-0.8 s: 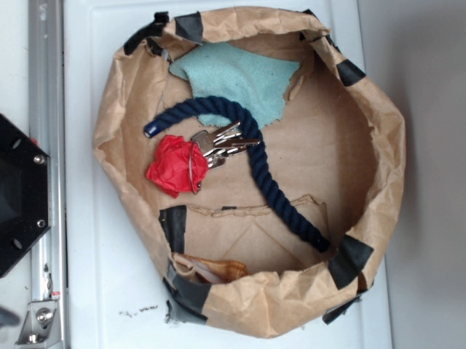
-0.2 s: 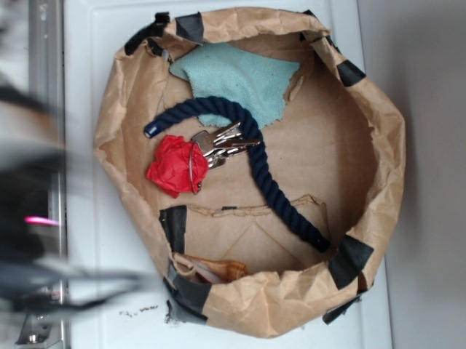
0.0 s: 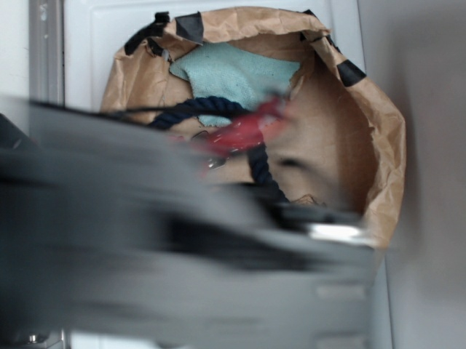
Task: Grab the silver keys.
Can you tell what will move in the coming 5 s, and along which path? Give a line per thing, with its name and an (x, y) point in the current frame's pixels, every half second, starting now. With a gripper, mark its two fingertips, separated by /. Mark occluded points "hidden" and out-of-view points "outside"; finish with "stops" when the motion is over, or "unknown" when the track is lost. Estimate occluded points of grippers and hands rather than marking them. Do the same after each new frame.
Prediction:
black robot gripper: (251, 211)/(266, 269) (288, 187)/(290, 245) (244, 143)/(246, 199) (246, 117)/(248, 167) (268, 117)/(266, 164) (263, 117)/(264, 162) (244, 116)/(251, 160) (225, 115)/(239, 158) (212, 116)/(230, 157) (219, 123)/(225, 163) (214, 135)/(216, 160)

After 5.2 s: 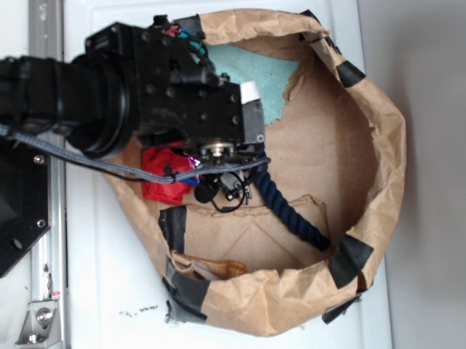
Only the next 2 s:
crumpled red paper: (167, 172) (164, 172) (157, 173) (170, 176) (182, 179)
black robot gripper: (210, 140)/(211, 159) (206, 144)/(207, 156) (199, 145)/(202, 156) (197, 146)/(201, 157) (195, 147)/(200, 158)

